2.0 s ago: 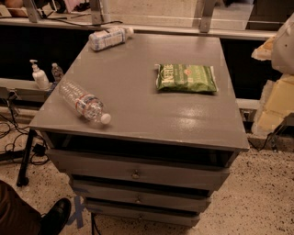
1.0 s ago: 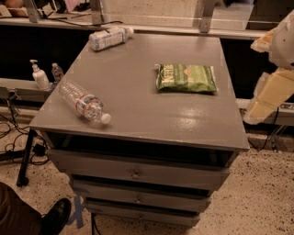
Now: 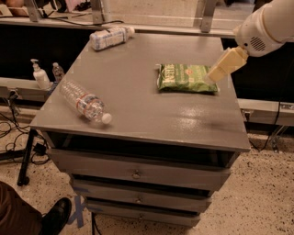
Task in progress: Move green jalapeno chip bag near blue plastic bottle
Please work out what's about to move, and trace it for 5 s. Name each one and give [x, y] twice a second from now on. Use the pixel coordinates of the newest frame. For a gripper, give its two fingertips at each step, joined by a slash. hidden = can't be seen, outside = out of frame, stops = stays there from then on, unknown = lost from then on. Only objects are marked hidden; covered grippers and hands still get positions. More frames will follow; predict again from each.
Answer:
green jalapeno chip bag: [187, 78] [187, 78] [187, 78] [187, 78] [187, 77] [189, 76] [190, 74] [191, 65] [192, 47] [188, 46] [176, 45]
robot gripper with yellow fingers: [208, 81]/[234, 31] [195, 83]/[222, 45] [187, 85]/[215, 55] [185, 87]/[209, 60] [186, 83]/[201, 65] [190, 78]/[195, 70] [192, 75]/[194, 70] [193, 65]/[195, 60] [195, 45]/[197, 41] [191, 45]/[192, 41] [178, 43]/[180, 39]

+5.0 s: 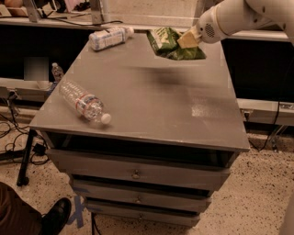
green jalapeno chip bag: [176, 45] [163, 44] [154, 44] [146, 45] [140, 44] [134, 45] [130, 46] [128, 47] [128, 49] stops
robot gripper with yellow fingers: [178, 43]/[180, 39] [164, 42]/[166, 38] [155, 42]/[157, 38] [147, 43]/[149, 39] [140, 42]/[143, 38] [134, 42]/[137, 38] [130, 43]/[132, 39] [126, 45]/[129, 39] [121, 49]/[129, 37] [117, 53]/[129, 34] [117, 53]/[131, 31]

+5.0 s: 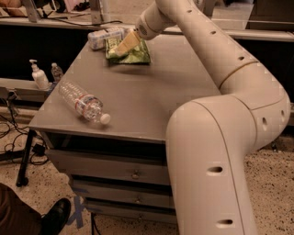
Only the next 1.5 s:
robot gripper with yellow fingers: [117, 53]/[131, 31] [130, 46]/[150, 24] [154, 42]/[176, 20] [171, 41]/[194, 19]

